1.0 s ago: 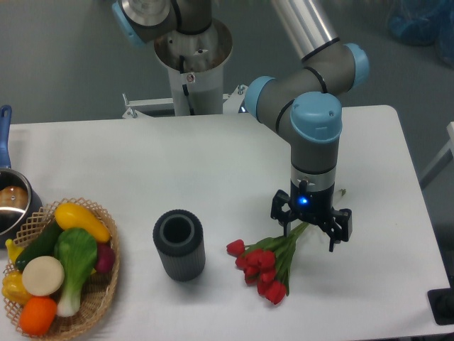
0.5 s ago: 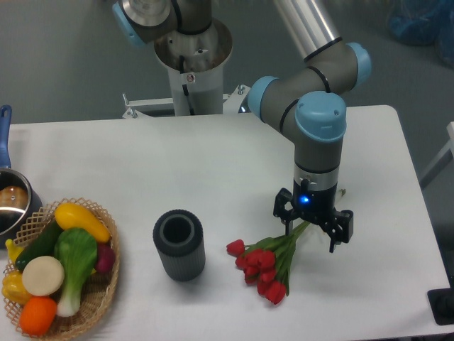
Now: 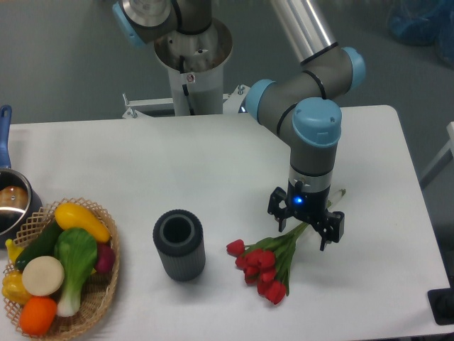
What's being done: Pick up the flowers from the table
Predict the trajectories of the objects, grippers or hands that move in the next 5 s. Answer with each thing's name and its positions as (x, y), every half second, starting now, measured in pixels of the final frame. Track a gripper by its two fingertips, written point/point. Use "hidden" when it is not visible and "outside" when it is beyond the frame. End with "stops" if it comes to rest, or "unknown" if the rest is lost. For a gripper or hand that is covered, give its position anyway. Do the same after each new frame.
red tulip bouquet: (275, 257) (275, 257) (275, 257) (275, 257) (275, 257) (277, 259) (283, 263) (291, 268) (299, 278) (296, 283) (292, 274)
gripper: (320, 247)/(282, 231) (322, 231)/(290, 211) (323, 225)/(294, 202) (319, 239)/(290, 216) (312, 240)/(286, 220) (306, 241)/(290, 229) (302, 239)/(294, 233) (305, 239)/(300, 235) (321, 245)/(314, 241) (318, 252)/(309, 248) (310, 241)/(301, 236)

